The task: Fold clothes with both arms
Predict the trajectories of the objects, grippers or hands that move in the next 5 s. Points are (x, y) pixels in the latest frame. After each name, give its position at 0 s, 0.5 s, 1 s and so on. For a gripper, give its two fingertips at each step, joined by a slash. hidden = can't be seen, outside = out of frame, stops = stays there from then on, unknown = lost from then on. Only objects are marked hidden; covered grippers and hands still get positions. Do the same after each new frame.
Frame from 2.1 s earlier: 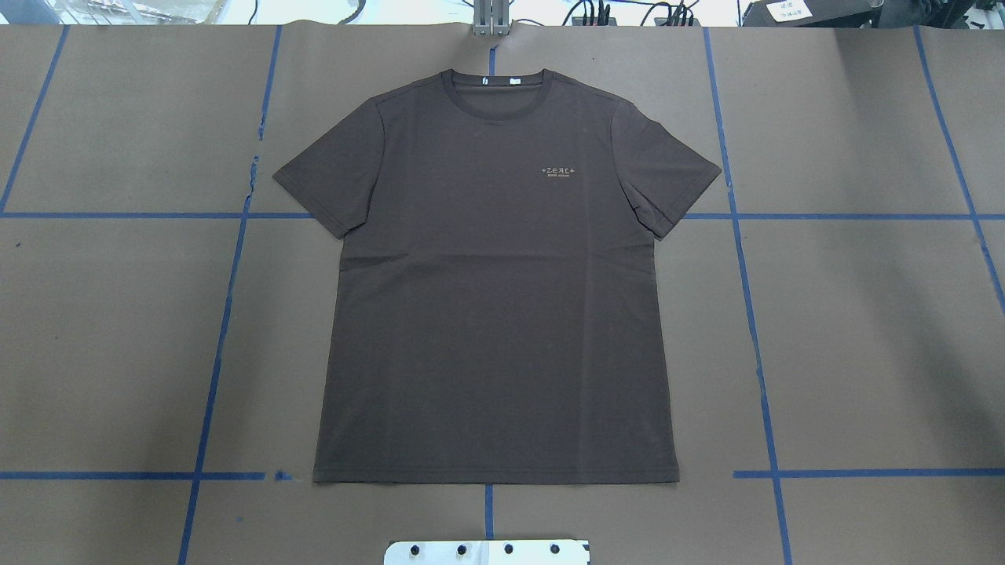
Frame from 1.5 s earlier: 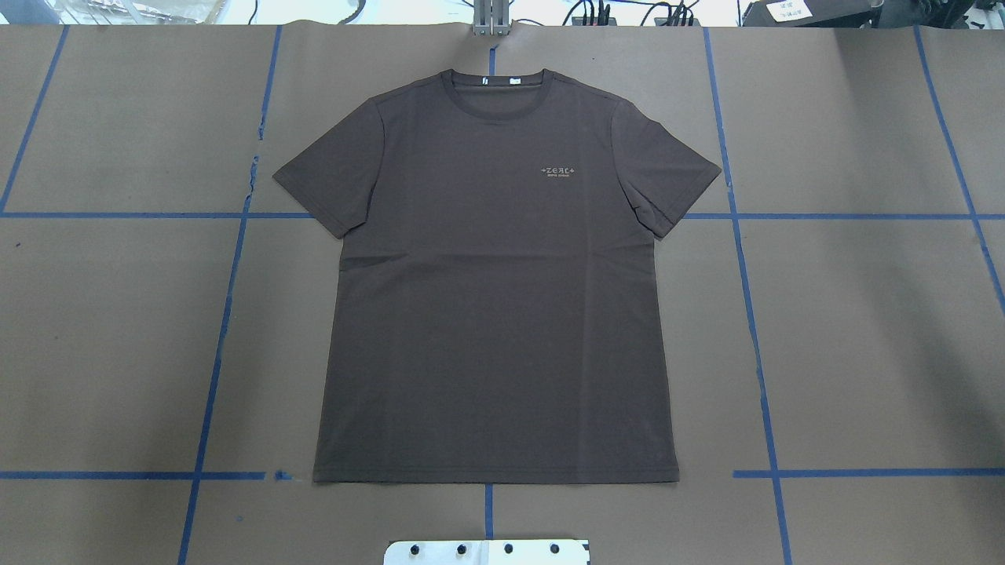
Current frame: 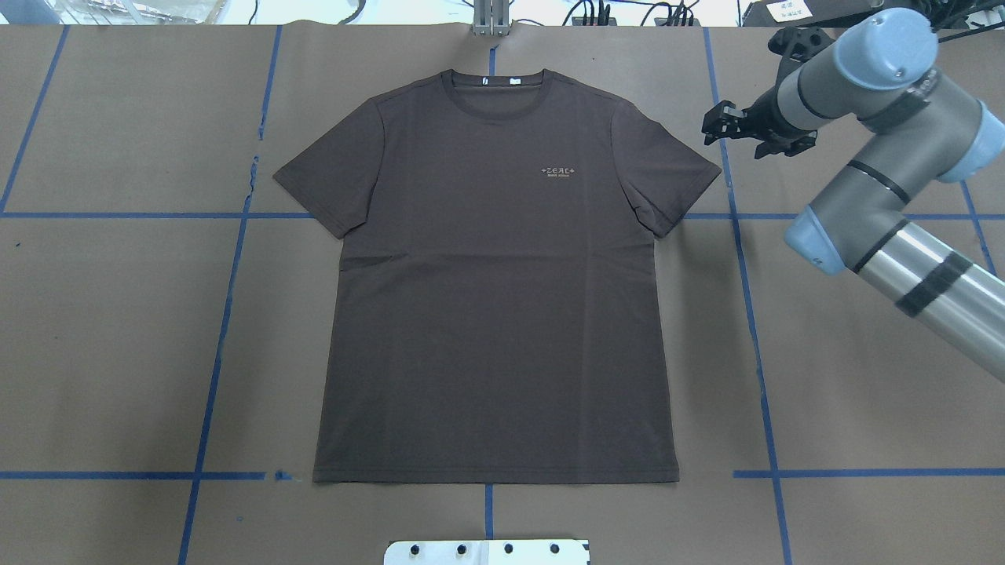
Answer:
robot's left gripper: outside outside outside outside outside outside outside outside outside outside/(44, 178) (175, 180)/(231, 175)
robot's right gripper: (708, 140)/(756, 153) (693, 152)/(731, 162) (693, 169)/(726, 177) (702, 173)/(719, 177) (711, 174)/(711, 174) (693, 161)/(693, 161) (621, 159)/(621, 159) (556, 160)/(556, 160) (524, 140)/(554, 149) (547, 126)/(598, 144) (606, 156)/(656, 175)

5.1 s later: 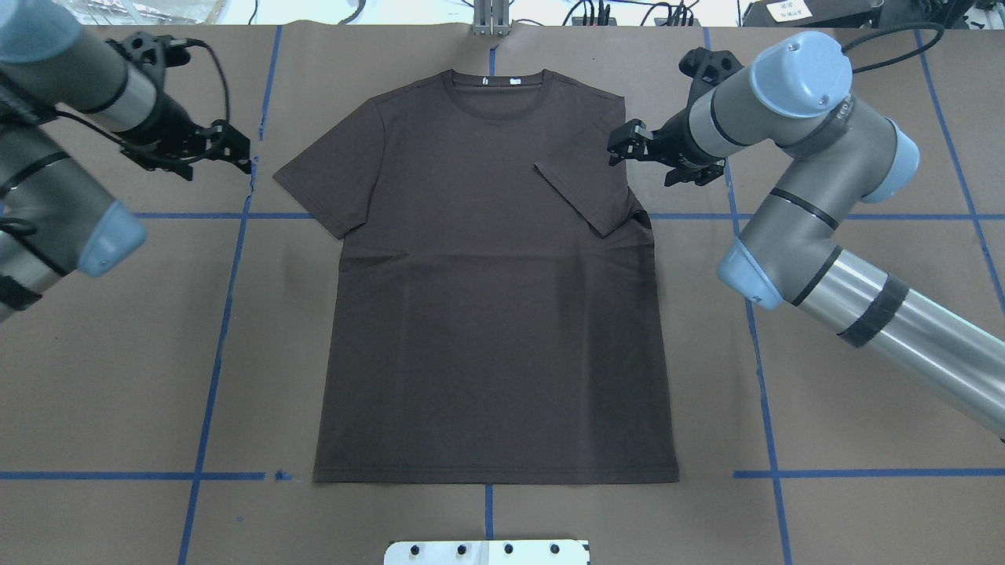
robot's left gripper: (195, 177)/(249, 171) (238, 178)/(283, 170) (259, 178)/(294, 171) (262, 179)/(292, 174) (264, 180)/(292, 175) (265, 181)/(292, 176) (272, 180)/(293, 176) (275, 181)/(292, 179) (288, 177)/(291, 177) (337, 151)/(338, 150) (405, 167)/(406, 166)
robot's right gripper: (613, 161)/(664, 180) (629, 172)/(680, 190) (631, 174)/(681, 191) stops

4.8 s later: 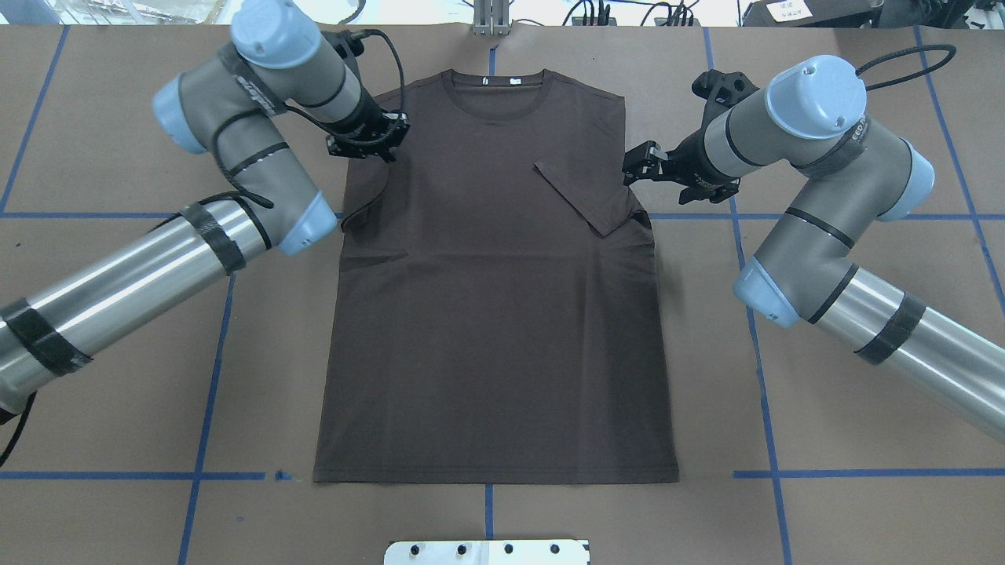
robot's left gripper: (388, 158)/(389, 157) (424, 169)/(424, 169) (439, 220)/(472, 202) (451, 276)/(488, 253) (436, 292)/(474, 268) (436, 297)/(474, 273) (435, 298)/(473, 274) (431, 299)/(469, 276) (365, 391)/(407, 370) (306, 476)/(348, 454) (302, 485)/(341, 464)
robot's right gripper: (627, 181)/(678, 198) (628, 181)/(678, 198) (645, 234)/(696, 254) (632, 358)/(685, 384) (640, 435)/(692, 462) (655, 446)/(692, 468) (665, 458)/(671, 461) (662, 458)/(664, 459) stops

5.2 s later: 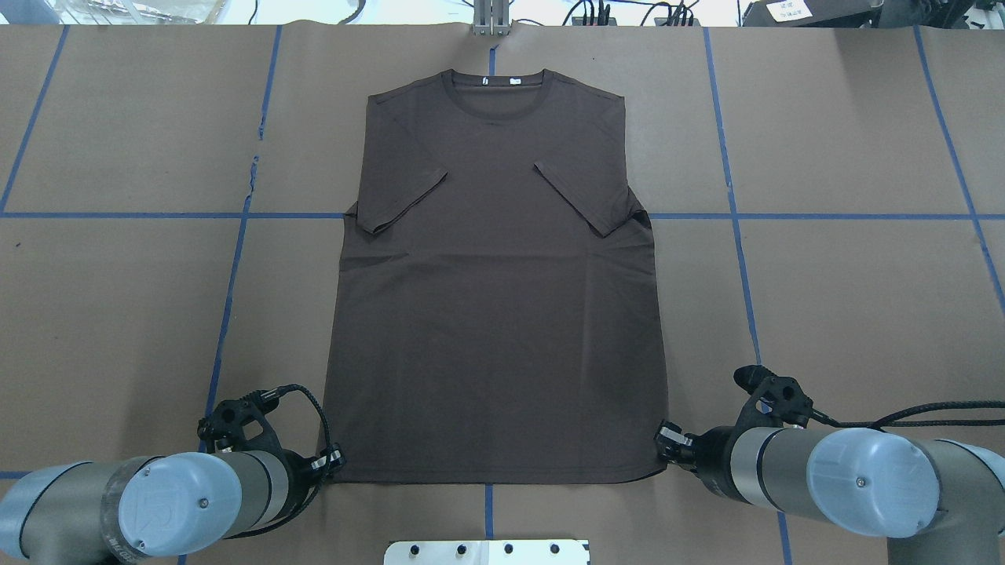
dark brown t-shirt: (496, 286) (496, 286) (496, 292) (495, 300) (494, 266) (493, 232) (492, 226) (492, 221) stops
robot's left gripper: (310, 481)/(334, 468) (326, 475)/(327, 475) (314, 521)/(314, 521) (314, 423)/(315, 422) (327, 248)/(328, 248) (340, 184)/(340, 184) (345, 158)/(345, 157) (320, 140)/(333, 136) (276, 118)/(326, 104) (276, 111)/(329, 97) (276, 121)/(328, 108)
robot's right gripper: (663, 452)/(664, 452) (663, 453)/(664, 454) (679, 486)/(680, 487) (680, 382)/(681, 383) (662, 251)/(663, 252) (632, 175)/(633, 176) (627, 148)/(628, 149) (623, 128)/(635, 137) (615, 108)/(657, 142) (605, 192)/(647, 226) (625, 239)/(667, 271)

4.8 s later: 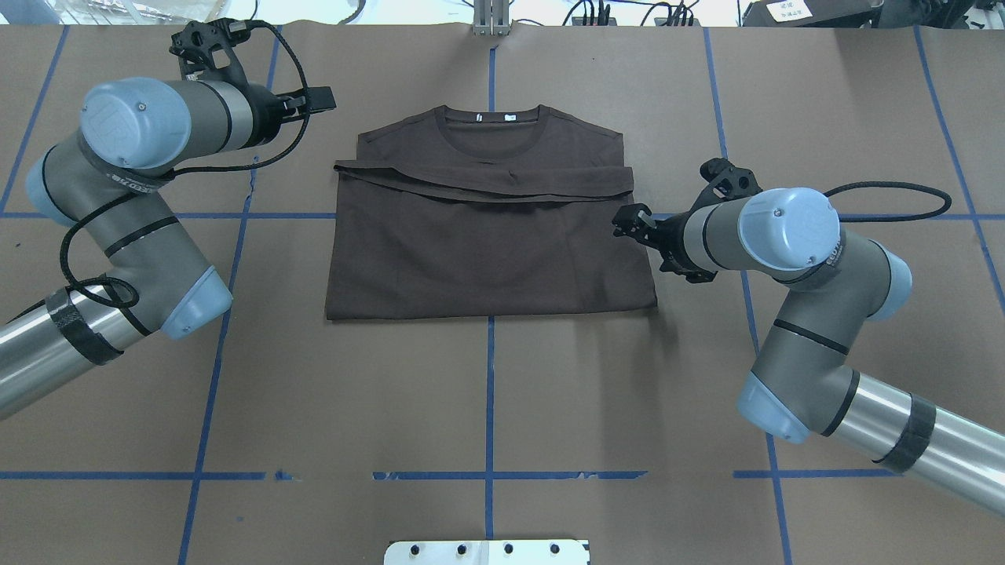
dark brown t-shirt: (492, 218) (492, 218) (492, 218) (491, 220) (496, 238) (541, 324) (557, 370) (559, 381) stops
robot's left gripper: (276, 118)/(328, 103) (276, 122)/(329, 109) (275, 119)/(328, 106) (275, 117)/(328, 104) (296, 130)/(348, 111) (341, 189)/(390, 160) (365, 239)/(414, 210) (376, 296)/(427, 266) (372, 338)/(421, 308) (362, 363)/(405, 338) (356, 366)/(393, 344)
robot's right gripper: (619, 231)/(661, 263) (631, 256)/(671, 288) (628, 275)/(662, 303) (648, 302)/(652, 305) (653, 335)/(654, 335) (654, 492)/(655, 493) outside (649, 476)/(690, 504) (679, 368)/(730, 414) (701, 327)/(752, 367) (705, 322)/(756, 361)

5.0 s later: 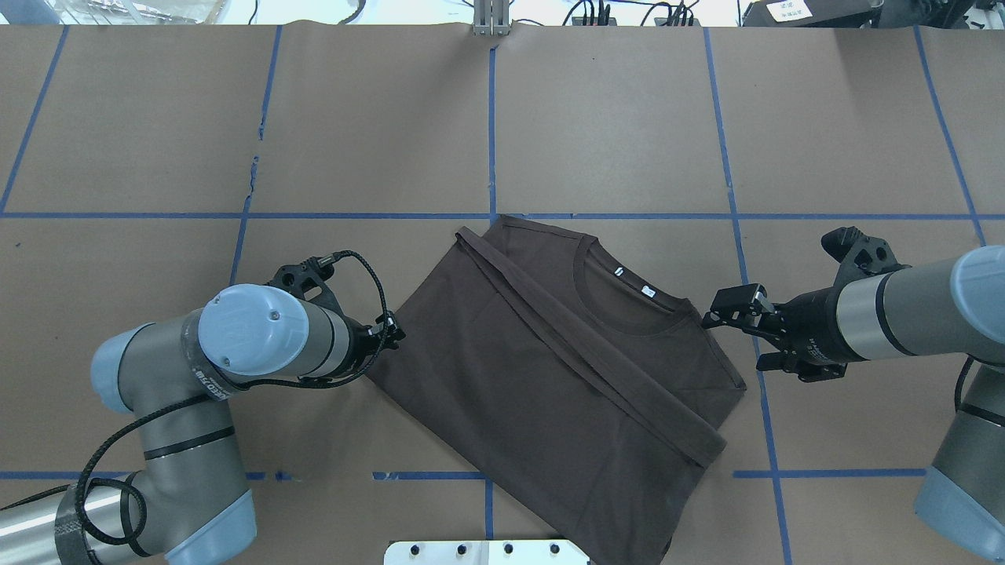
dark brown t-shirt: (559, 381) (559, 381) (559, 381) (559, 381) (524, 348) (501, 316) (495, 300) stops
robot's left gripper: (356, 365)/(394, 343) (352, 369)/(386, 350) (352, 370)/(380, 355) (364, 359)/(365, 358) (345, 287)/(346, 287) (381, 163)/(383, 162) (395, 163)/(429, 143) (357, 200)/(407, 168) (350, 204)/(400, 171) stops
robot's right gripper: (705, 322)/(756, 361) (706, 321)/(757, 359) (709, 320)/(760, 358) (709, 320)/(760, 358) (706, 317)/(756, 355) (684, 318)/(735, 356) (623, 327)/(675, 361) (525, 375)/(587, 394) (511, 397)/(574, 398) (513, 415)/(574, 412) (523, 429)/(584, 422)

